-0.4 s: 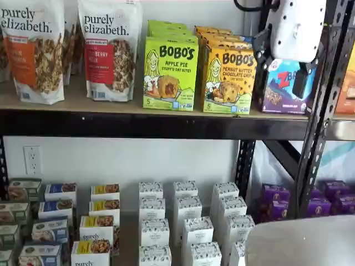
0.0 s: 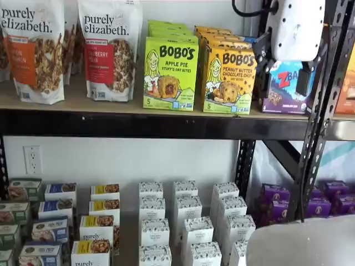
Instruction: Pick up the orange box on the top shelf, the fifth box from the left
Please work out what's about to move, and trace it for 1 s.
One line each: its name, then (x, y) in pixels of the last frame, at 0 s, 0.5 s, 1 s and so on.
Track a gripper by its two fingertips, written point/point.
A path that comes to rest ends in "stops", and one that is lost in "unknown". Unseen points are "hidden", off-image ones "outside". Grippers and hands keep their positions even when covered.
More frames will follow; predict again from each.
robot gripper: (262, 98)/(303, 95) (255, 89)/(293, 92) (236, 76)/(271, 79)

